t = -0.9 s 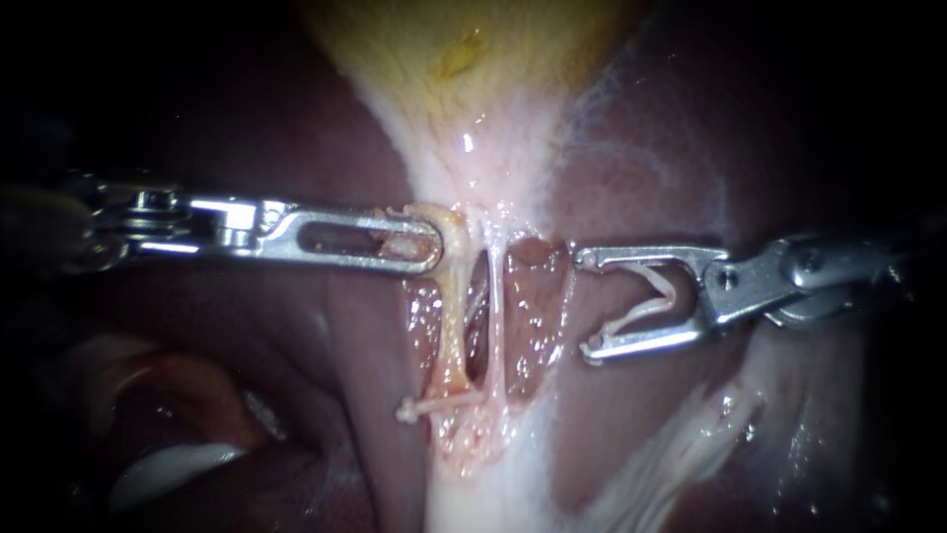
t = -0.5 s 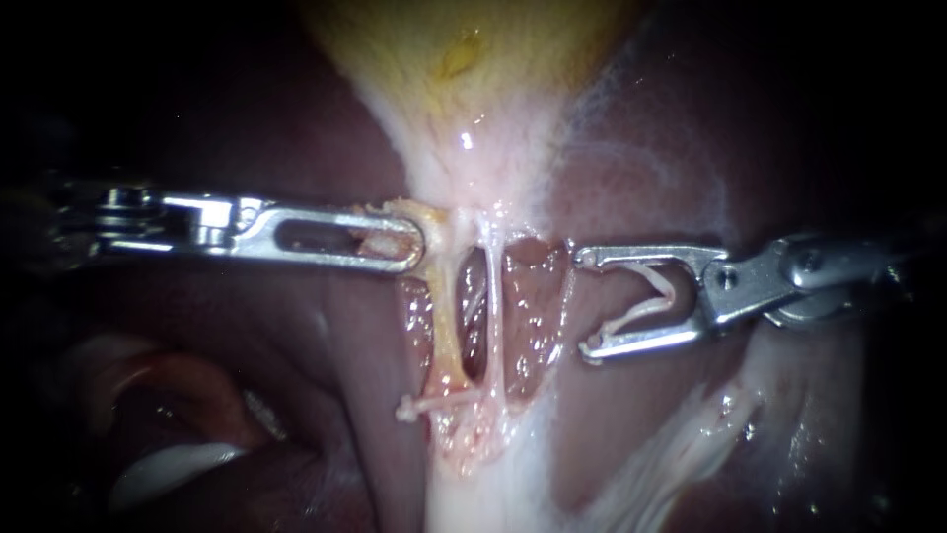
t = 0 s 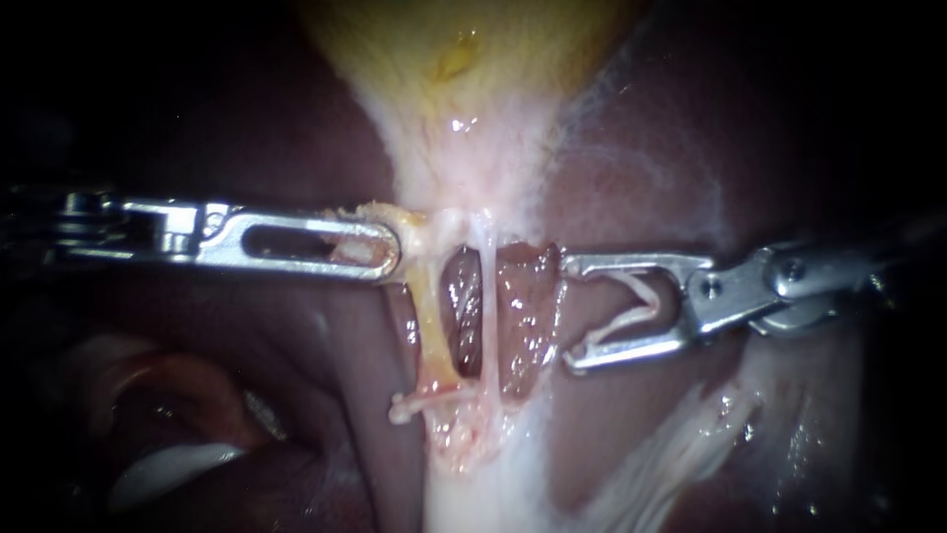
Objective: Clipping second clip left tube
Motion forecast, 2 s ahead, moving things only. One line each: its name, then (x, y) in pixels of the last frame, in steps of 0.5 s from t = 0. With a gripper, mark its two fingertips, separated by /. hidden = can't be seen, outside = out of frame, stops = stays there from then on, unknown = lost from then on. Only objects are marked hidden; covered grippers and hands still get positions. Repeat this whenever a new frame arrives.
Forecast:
white surgical clip: (620, 311) (527, 348) (460, 381) (423, 398) (419, 388)
right gripper: (564, 265)/(568, 363) (477, 307)/(478, 397) (414, 346)/(411, 428) (368, 370)/(373, 438) (373, 379)/(370, 398)

